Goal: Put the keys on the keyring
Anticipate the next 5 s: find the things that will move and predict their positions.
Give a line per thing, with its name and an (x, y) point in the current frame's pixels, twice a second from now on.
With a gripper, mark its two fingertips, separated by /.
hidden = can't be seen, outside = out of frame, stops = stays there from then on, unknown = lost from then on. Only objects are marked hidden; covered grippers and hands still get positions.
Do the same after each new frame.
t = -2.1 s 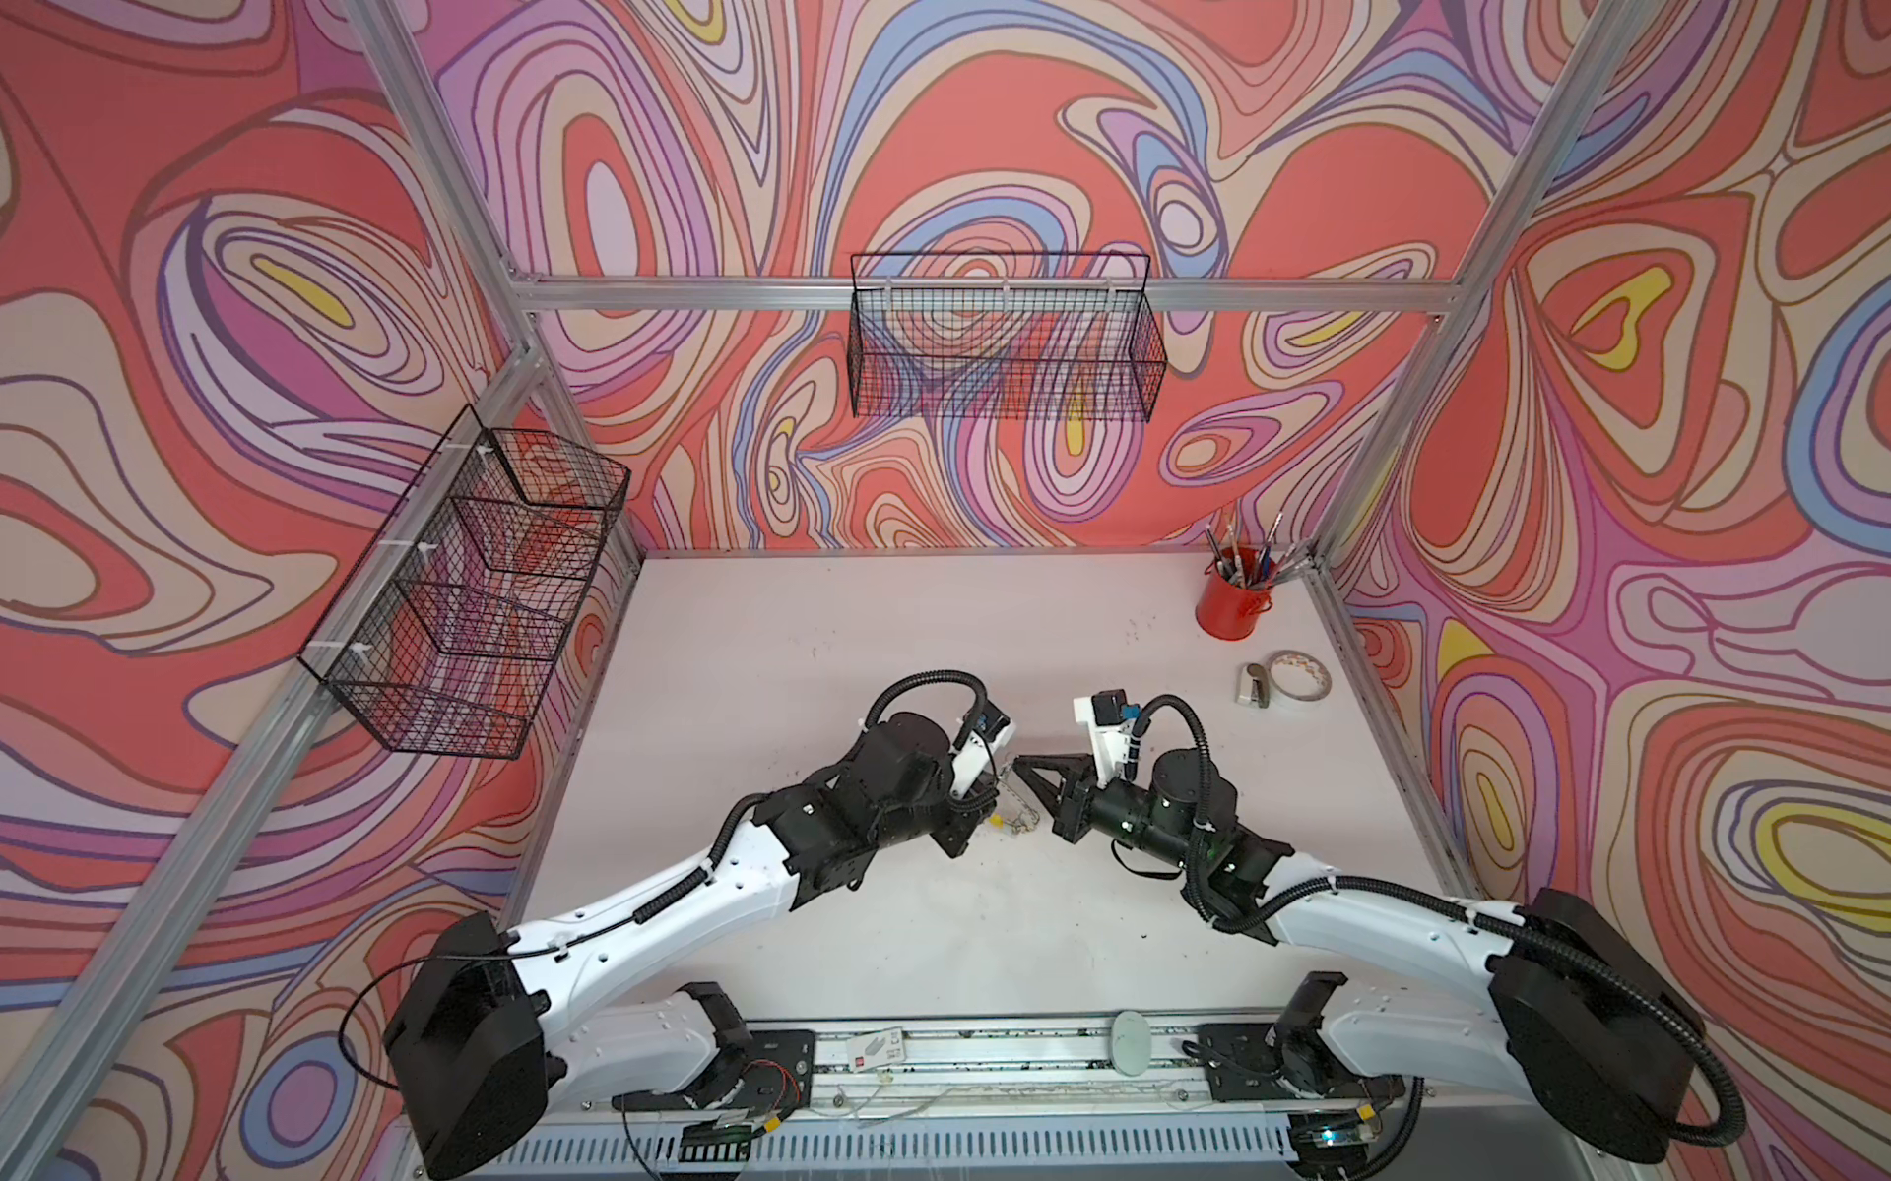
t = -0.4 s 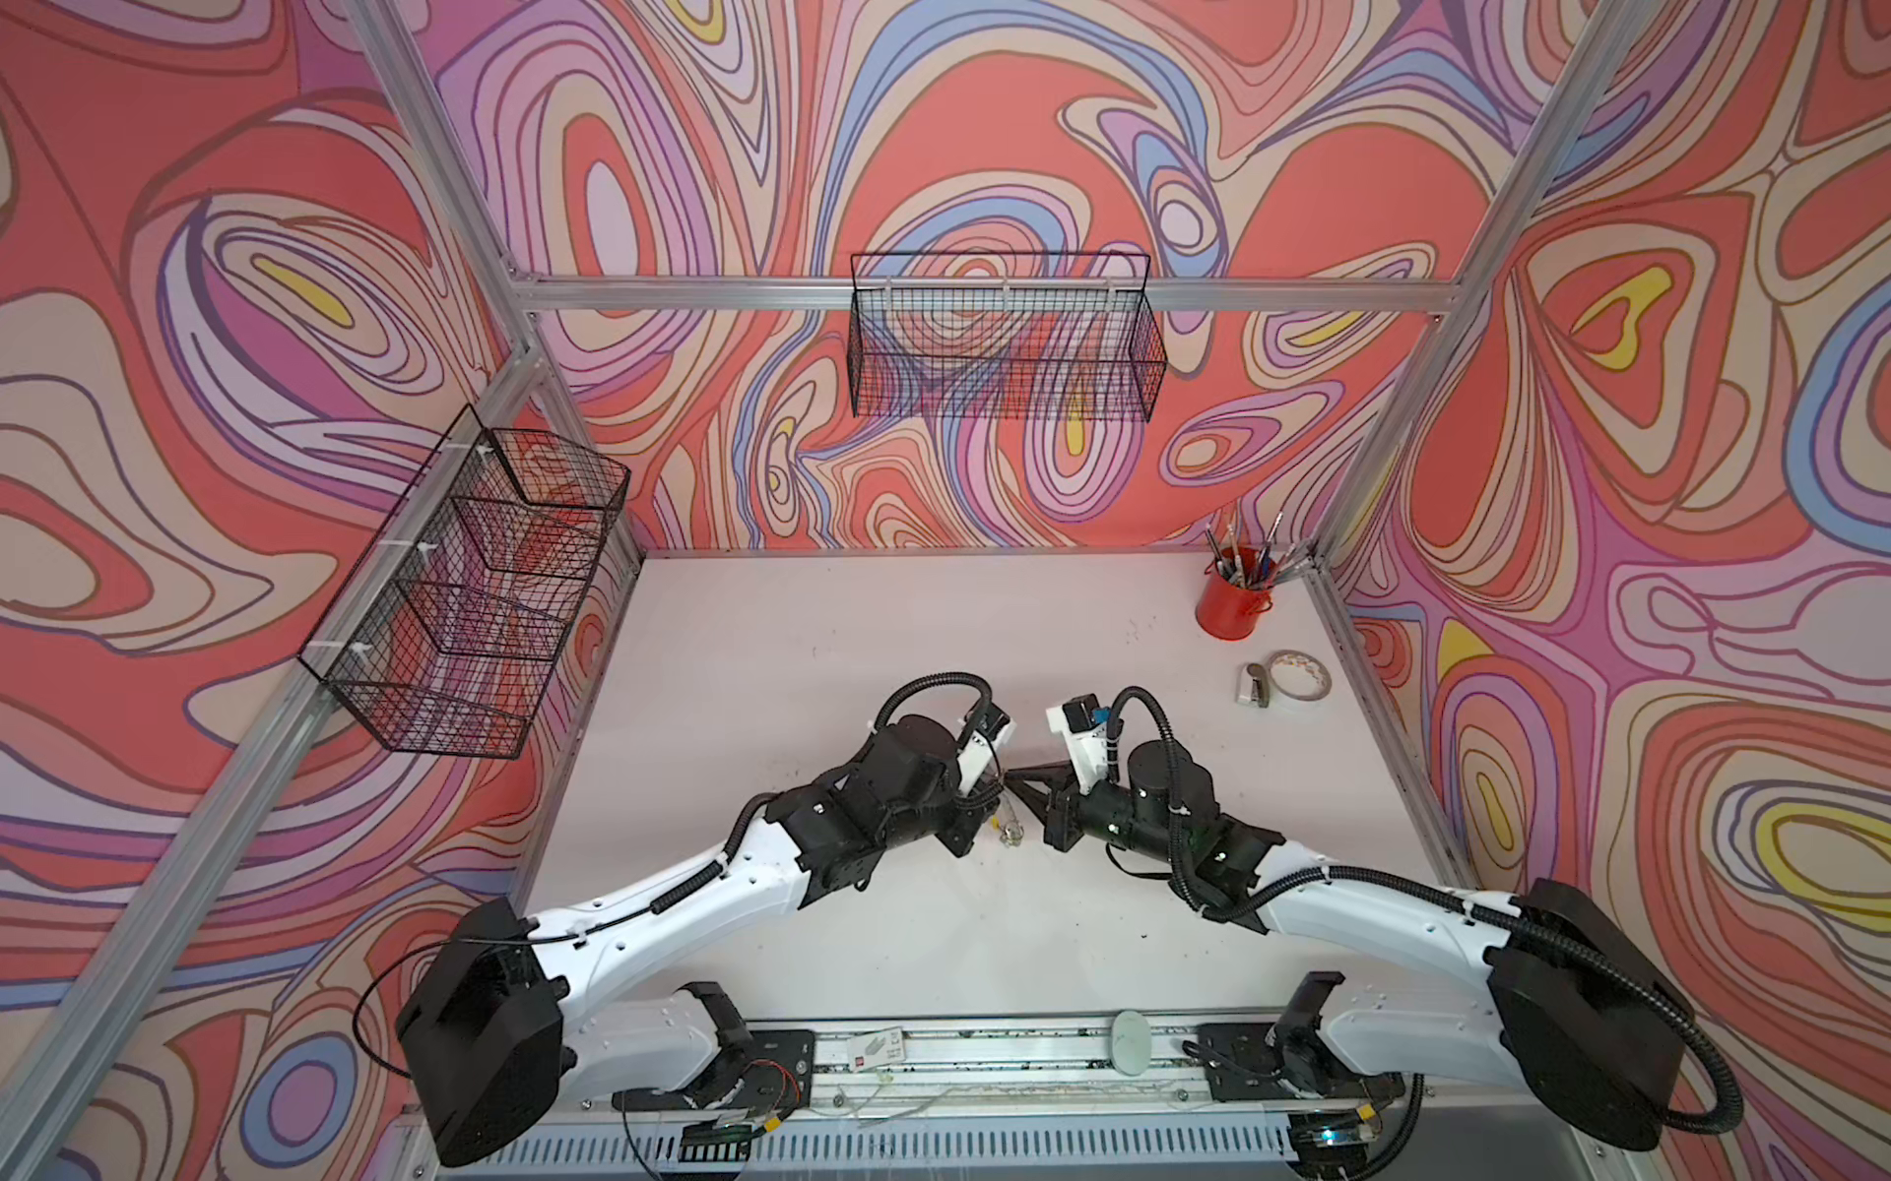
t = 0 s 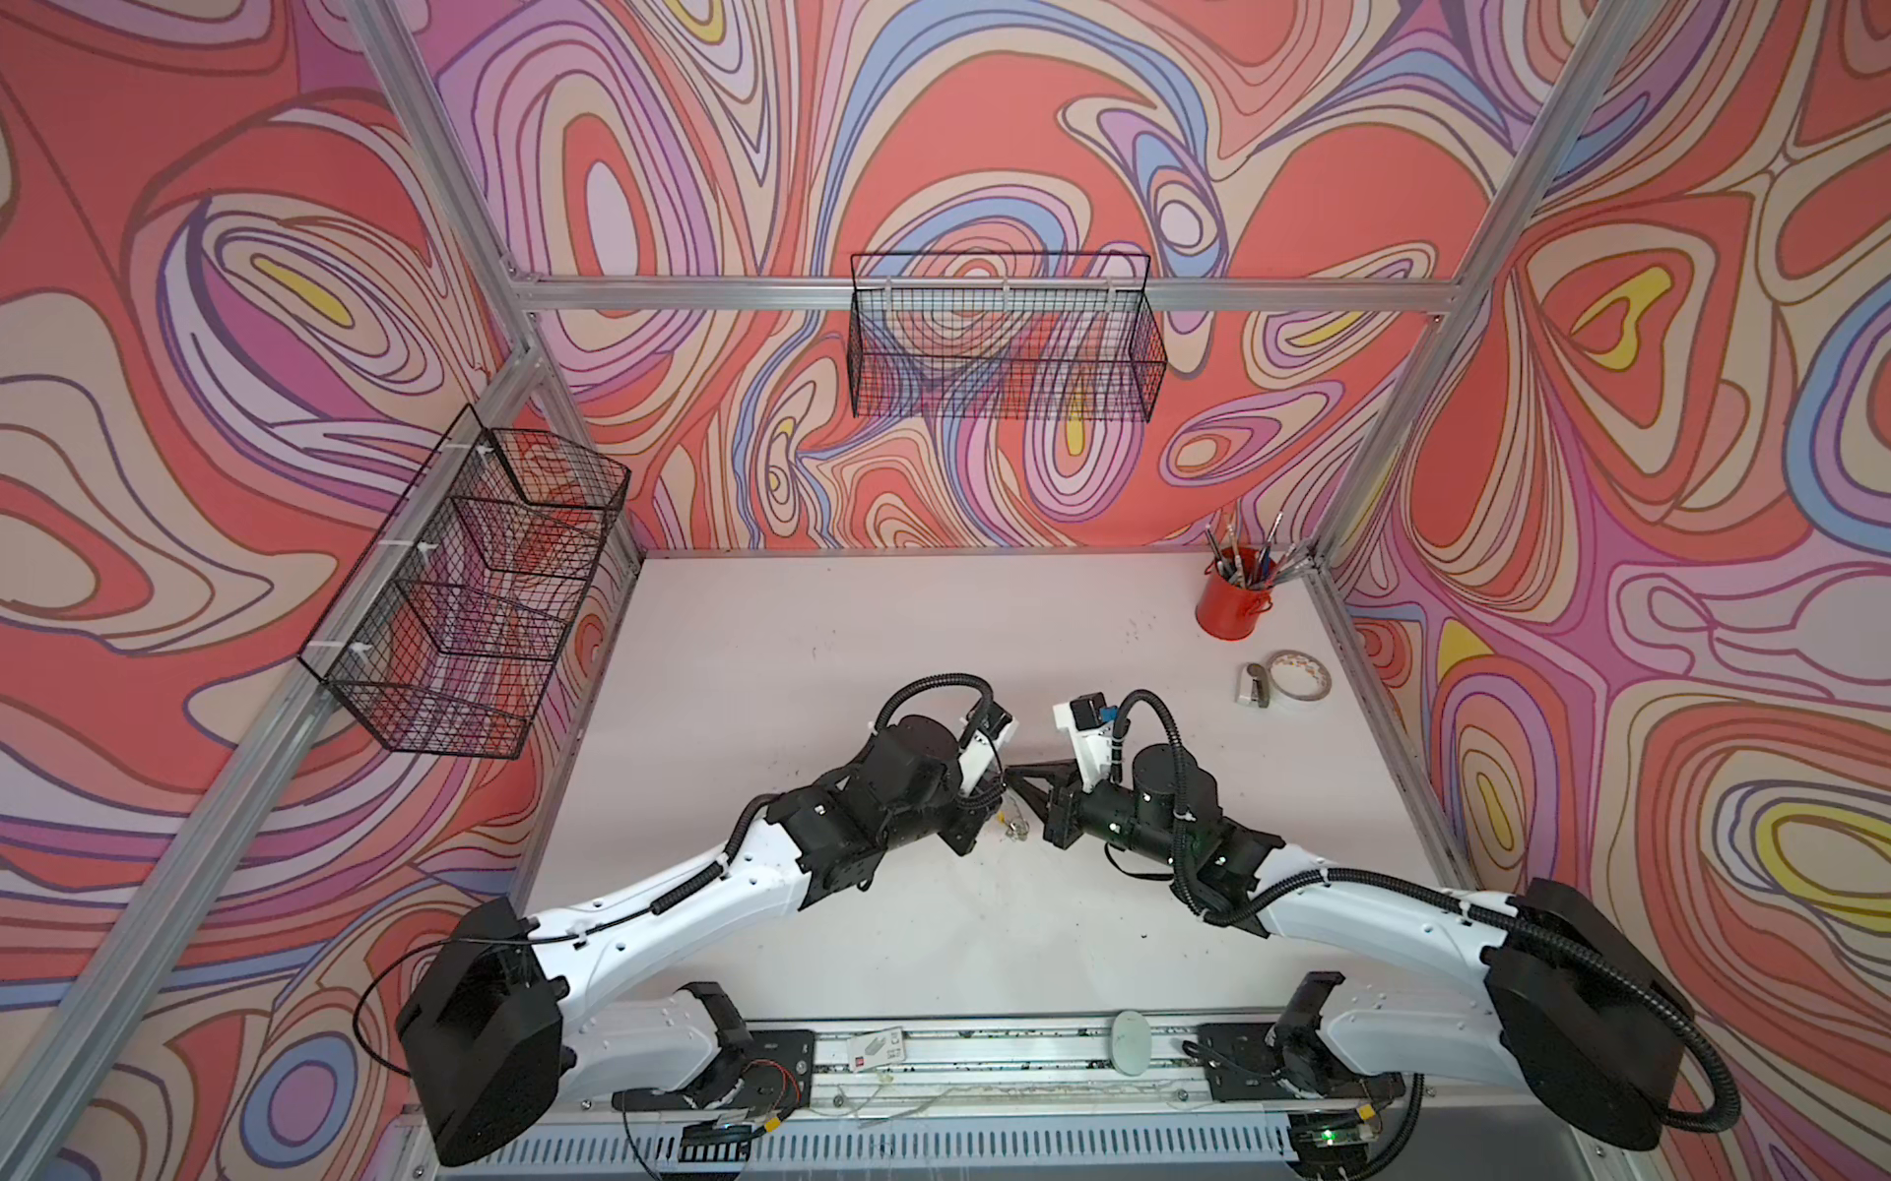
right gripper: (1004, 768)/(1004, 777) (1008, 768)/(1008, 777) (1011, 765)/(1011, 774) (1008, 767)/(1008, 776) (1008, 768)/(1008, 777) (1008, 769)/(1008, 778) (1008, 771)/(1008, 779) (1013, 771)/(1013, 779) (1033, 784)/(1033, 793) (1052, 808)/(1053, 818) (1060, 807)/(1063, 818)

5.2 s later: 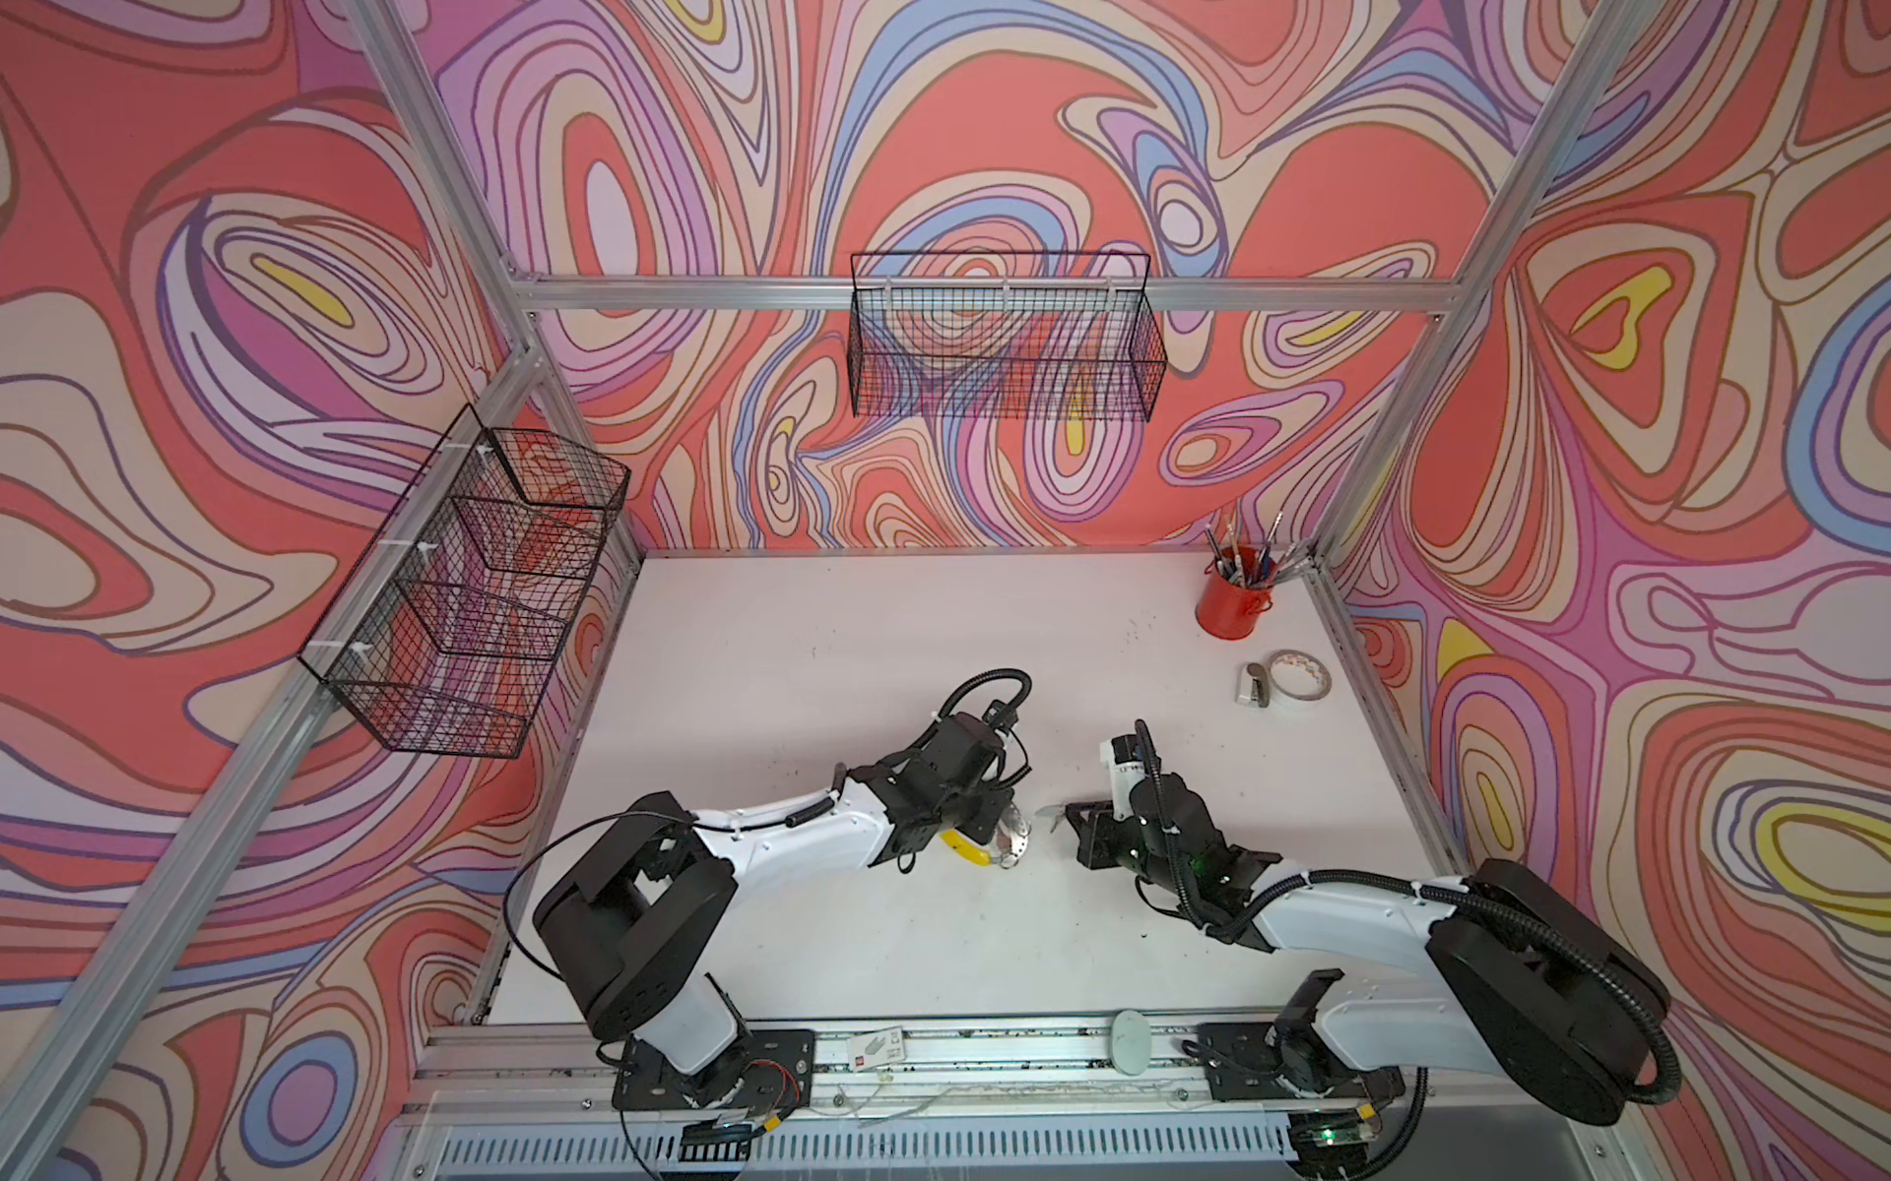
left gripper: (1004, 806)/(990, 833) (1011, 815)/(996, 844) (1009, 793)/(983, 818) (1002, 789)/(959, 804) (1010, 797)/(953, 810) (1013, 791)/(954, 803) (993, 805)/(950, 826) (966, 820)/(946, 852) (971, 805)/(953, 838) (944, 778)/(931, 812) (913, 759)/(903, 800)
right gripper: (1064, 806)/(1067, 818) (1070, 794)/(1073, 806) (1064, 791)/(1067, 802) (1062, 794)/(1065, 806) (1064, 794)/(1067, 806) (1064, 794)/(1067, 806) (1062, 794)/(1066, 806) (1062, 794)/(1065, 806) (1064, 792)/(1073, 818) (1051, 785)/(1068, 821) (1011, 780)/(1033, 817)

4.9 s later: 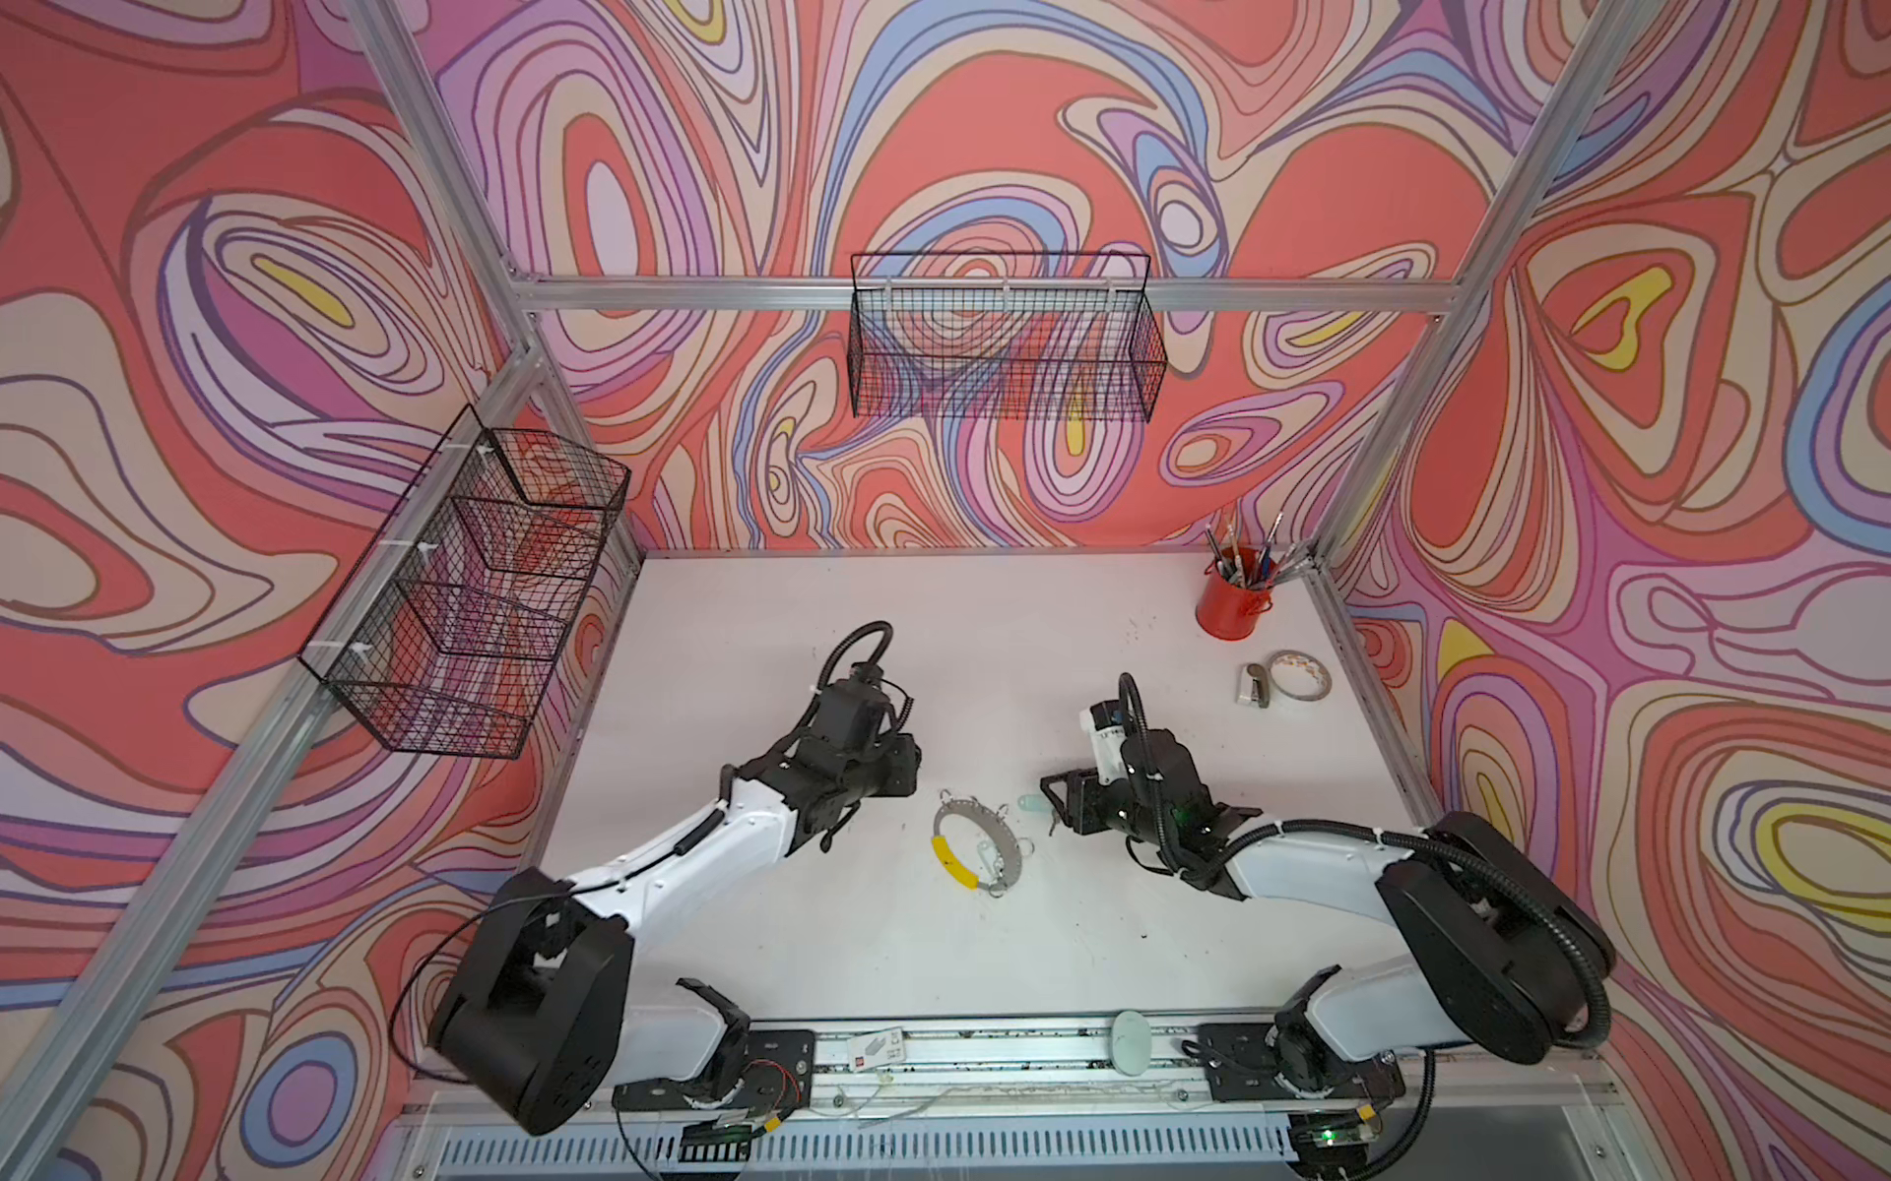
large metal keyring with yellow sleeve: (975, 847) (975, 847) (975, 847) (975, 847) (975, 847) (978, 848) (984, 850) (1007, 841) (1024, 794) (1039, 791) (1052, 797)
left gripper: (919, 756)/(910, 791) (901, 769)/(886, 822) (897, 778)/(880, 835) (891, 792)/(873, 852) (885, 794)/(869, 856) (883, 794)/(869, 856) (883, 794)/(869, 856) (913, 808)/(893, 864) (979, 801)/(989, 837) (1021, 784)/(1026, 810) (1032, 785)/(1039, 809)
right gripper: (1040, 779)/(1061, 818) (945, 784)/(971, 815) (940, 790)/(961, 817) (943, 789)/(961, 815) (935, 805)/(956, 828) (939, 807)/(957, 828) (942, 809)/(957, 824) (985, 784)/(1002, 791) (1037, 755)/(1046, 764) (1052, 762)/(1060, 771) (1064, 768)/(1070, 777)

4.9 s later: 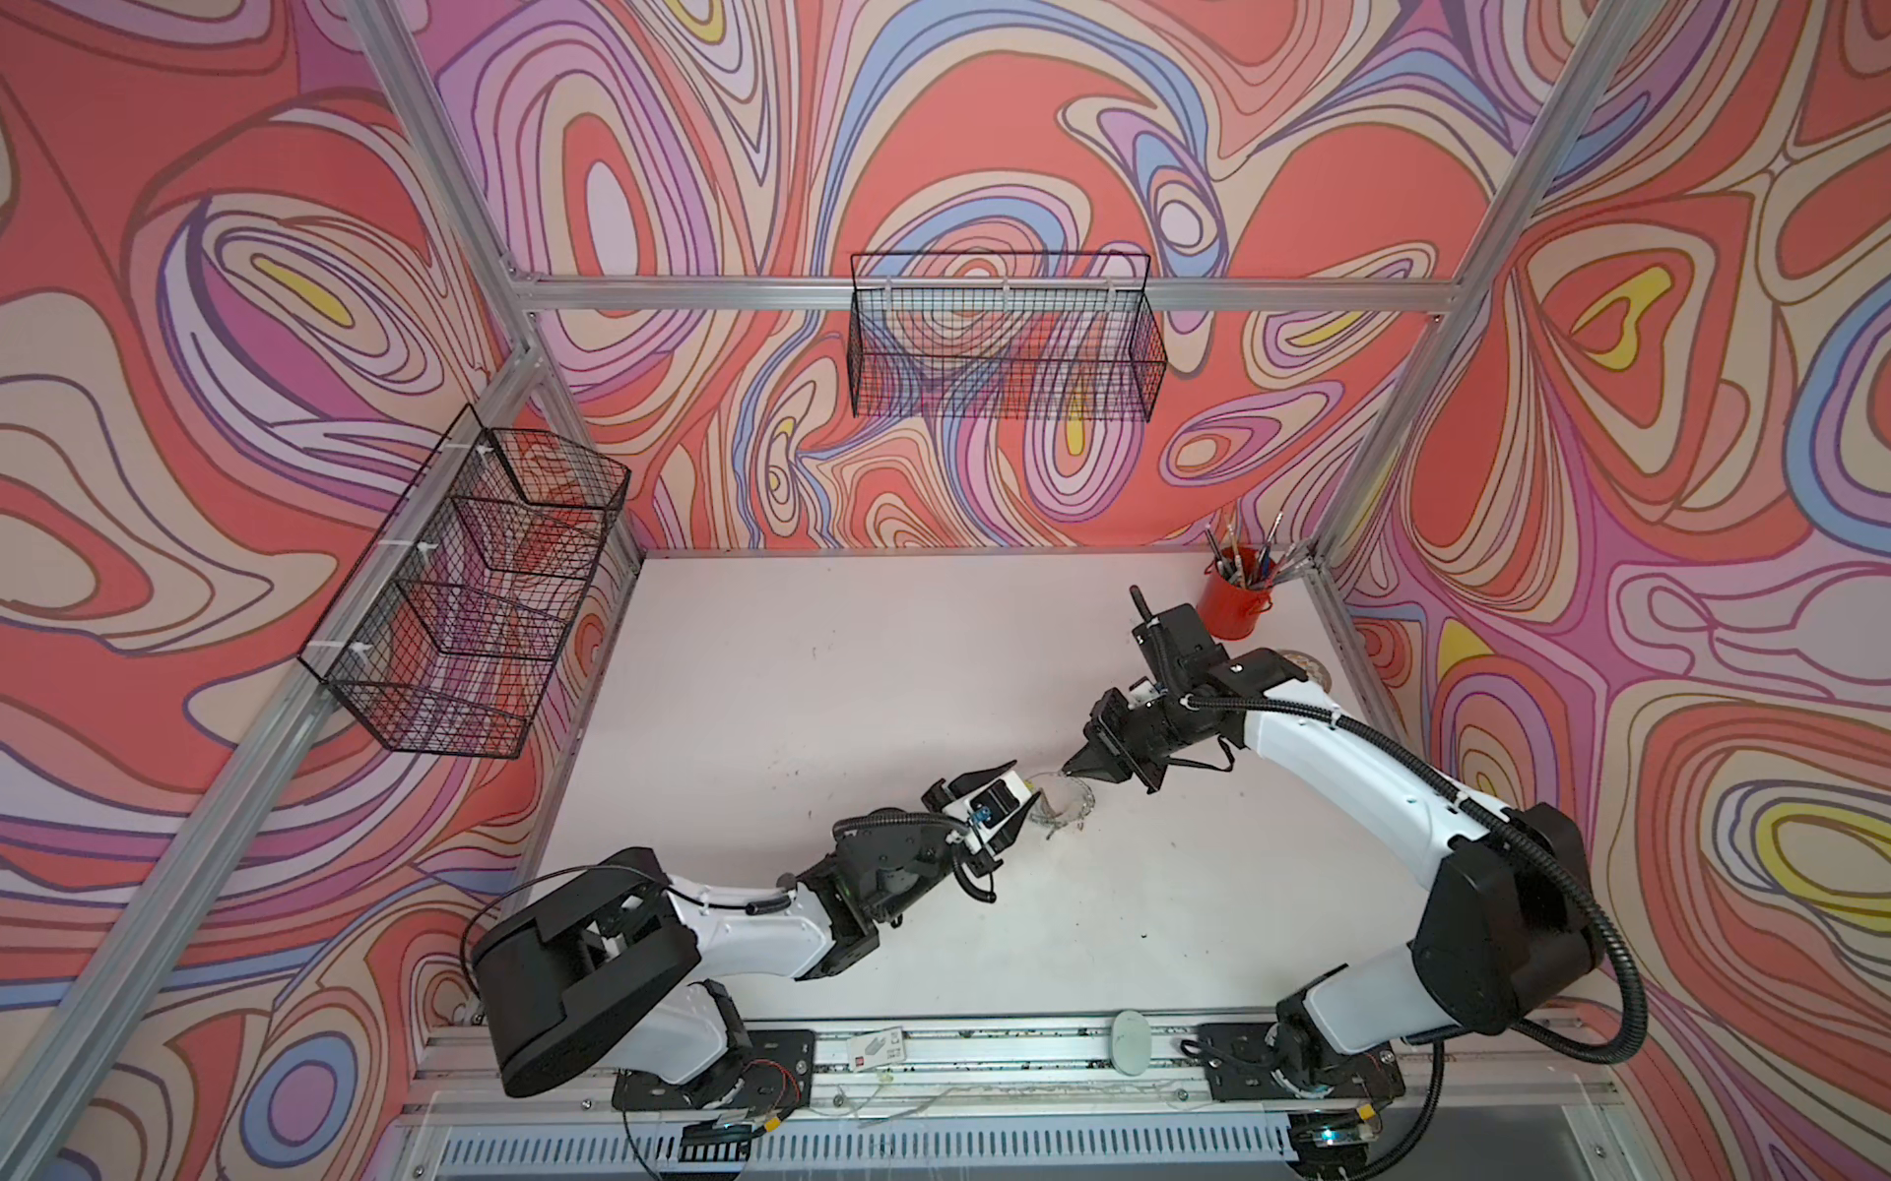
large metal keyring with yellow sleeve: (1052, 797) (1049, 797) (1055, 797) (1052, 791) (1048, 789) (1044, 788) (1033, 789) (1015, 791) (985, 766) (954, 757) (933, 762)
left gripper: (1031, 782)/(1037, 806) (1037, 803)/(1049, 827) (1058, 791)/(1067, 815) (1058, 788)/(1073, 815) (1054, 785)/(1069, 811) (1049, 782)/(1064, 808) (1035, 782)/(1048, 804) (1015, 782)/(1024, 800) (982, 758)/(983, 775) (950, 744)/(945, 761) (929, 744)/(922, 758)
right gripper: (1064, 768)/(1070, 777) (1067, 771)/(1075, 779) (1075, 779)/(1084, 788) (1075, 777)/(1084, 785) (1077, 777)/(1086, 785) (1077, 775)/(1086, 785) (1070, 759)/(1083, 773) (1056, 723)/(1079, 743) (1078, 745)/(1099, 772) (1072, 785)/(1091, 816) (1055, 823)/(1072, 854)

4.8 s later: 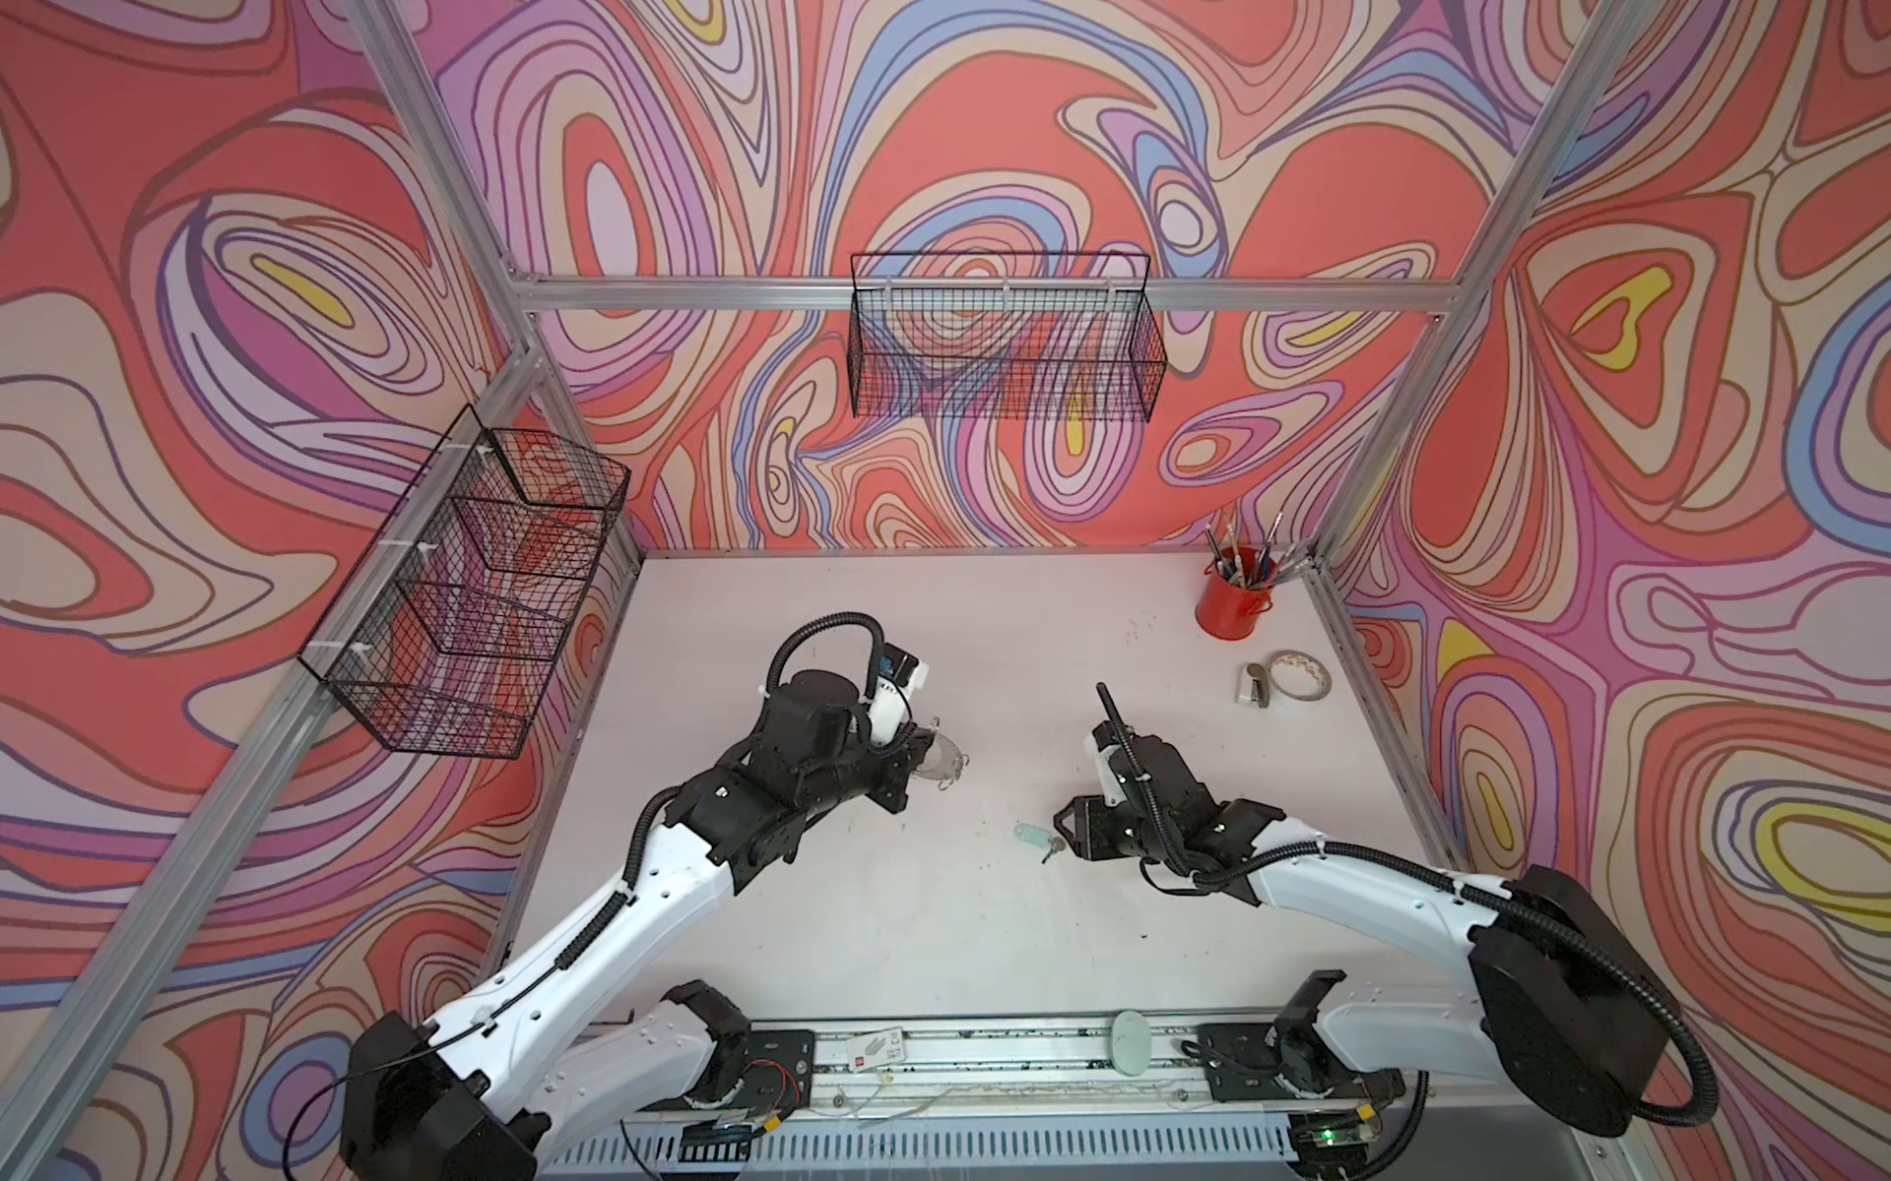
large metal keyring with yellow sleeve: (934, 759) (931, 769) (936, 778) (939, 782) (932, 782) (935, 781) (953, 804) (980, 816) (987, 823) stops
left gripper: (928, 741)/(922, 756) (930, 748)/(922, 763) (931, 755)/(922, 767) (931, 756)/(922, 768) (931, 756)/(922, 768) (932, 757)/(923, 768) (944, 772)/(939, 781) (974, 786)/(968, 798) (991, 796)/(985, 805) stops
right gripper: (1055, 818)/(1073, 850) (1055, 833)/(1070, 863) (1045, 838)/(1057, 870) (1043, 849)/(1055, 876) (1043, 855)/(1052, 877) (1060, 853)/(1066, 870) (1047, 808)/(1050, 817) (1025, 796)/(1026, 805) (1017, 784)/(1017, 793) (1006, 788)/(1009, 796) (999, 793)/(1002, 802)

